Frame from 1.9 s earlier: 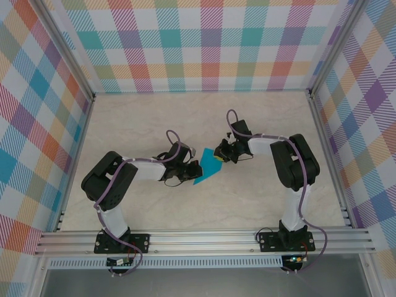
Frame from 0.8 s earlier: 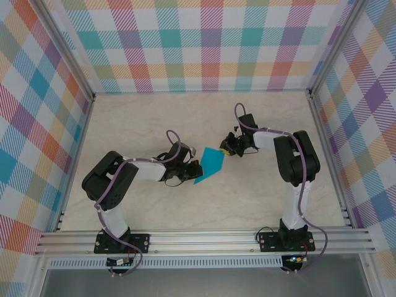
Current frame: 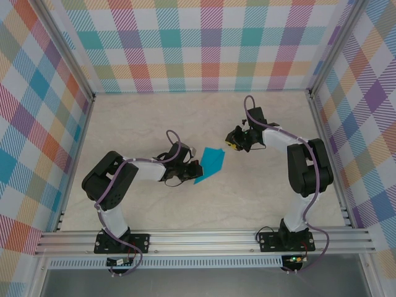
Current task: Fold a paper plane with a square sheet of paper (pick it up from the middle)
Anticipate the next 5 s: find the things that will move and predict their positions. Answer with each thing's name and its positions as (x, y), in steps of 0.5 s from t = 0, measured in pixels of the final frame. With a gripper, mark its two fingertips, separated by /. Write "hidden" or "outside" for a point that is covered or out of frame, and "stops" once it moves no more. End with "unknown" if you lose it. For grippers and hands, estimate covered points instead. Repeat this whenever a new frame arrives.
robot's right gripper: (226, 142)/(229, 144) (223, 124)/(226, 127) (215, 160)/(217, 161) (206, 159)/(207, 160) (207, 162)/(208, 162) (207, 165)/(208, 165) (207, 165)/(208, 165) (207, 165)/(208, 165) (201, 166)/(202, 166) (202, 171)/(203, 171) (212, 162)/(216, 164)

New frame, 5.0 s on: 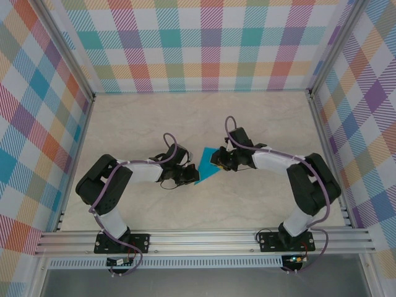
blue folded paper: (209, 163) (209, 163) (209, 163) (209, 163) (209, 163) (209, 163) (208, 163) (212, 158) (245, 170) (238, 173) (222, 174)
robot's left gripper: (198, 180)/(199, 180) (195, 173)/(199, 172) (194, 172)/(199, 172) (195, 173)/(199, 172) (195, 174)/(199, 173) (195, 174)/(199, 173) (195, 174)/(199, 173) (191, 168)/(196, 168) (173, 168)/(180, 166) (168, 170)/(175, 168) (164, 169)/(171, 167)
robot's right gripper: (211, 162)/(215, 164) (220, 167)/(225, 171) (217, 168)/(222, 172) (215, 166)/(220, 171) (213, 163)/(217, 167) (205, 162)/(210, 166) (204, 164)/(206, 165) (209, 161)/(210, 161) (246, 163)/(246, 163) (243, 171)/(244, 171) (221, 171)/(222, 171)

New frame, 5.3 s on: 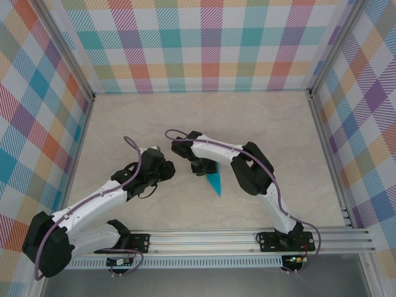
robot's left gripper: (163, 169)/(171, 167) (164, 172)/(172, 169) (178, 176)/(186, 174) (187, 176)/(194, 172) (190, 175)/(197, 172) (194, 176)/(200, 173) (196, 176)/(202, 172) (200, 173)/(205, 170) (203, 170)/(203, 170) stops
robot's right gripper: (209, 173)/(214, 172) (200, 163)/(214, 164) (210, 172)/(213, 173) (212, 172)/(213, 173) (213, 176)/(215, 177) (215, 177)/(216, 179) (215, 177)/(216, 178) (215, 177)/(217, 178) (215, 177)/(217, 178) (220, 169)/(225, 172) (220, 180)/(229, 180)

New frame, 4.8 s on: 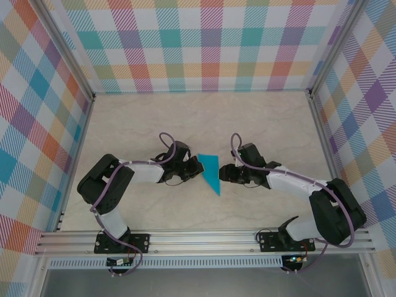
robot's left gripper: (204, 171)/(204, 171) (203, 170)/(203, 170) (203, 171)/(203, 171) (204, 170)/(204, 170) (203, 171)/(203, 171) (201, 169)/(203, 168) (195, 170)/(204, 163) (201, 169)/(205, 166) (204, 165)/(205, 164) stops
robot's right gripper: (220, 175)/(227, 176) (214, 184)/(224, 181) (207, 189)/(216, 182) (204, 191)/(211, 183) (206, 188)/(209, 184) (209, 183)/(209, 183) (210, 183)/(210, 183) (210, 183)/(211, 182) (214, 181)/(221, 175) (210, 185)/(216, 177) (209, 183)/(213, 176)

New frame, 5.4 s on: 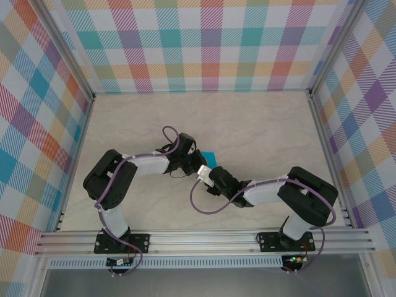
robot's left gripper: (205, 165)/(206, 165) (205, 165)/(206, 165) (205, 165)/(206, 165) (200, 166)/(205, 163) (191, 163)/(200, 156) (191, 165)/(200, 159) (193, 166)/(202, 159) (195, 166)/(203, 160) (200, 168)/(206, 163) (206, 166)/(211, 163) (209, 166)/(214, 162)

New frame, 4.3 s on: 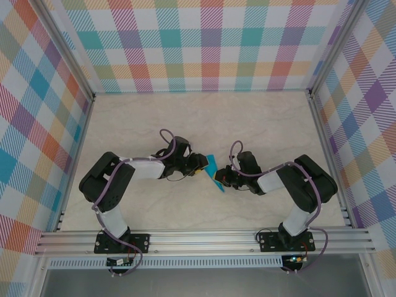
robot's left gripper: (203, 168)/(208, 164) (208, 165)/(213, 161) (210, 167)/(215, 163) (211, 167)/(217, 162) (212, 164)/(218, 159) (214, 168)/(220, 164) stops
robot's right gripper: (214, 177)/(214, 177) (215, 177)/(215, 177) (215, 177)/(215, 177) (215, 177)/(215, 177) (215, 177)/(215, 177) (215, 177)/(215, 177) (217, 179)/(220, 181) (218, 180)/(219, 181) (218, 182)/(219, 183) stops

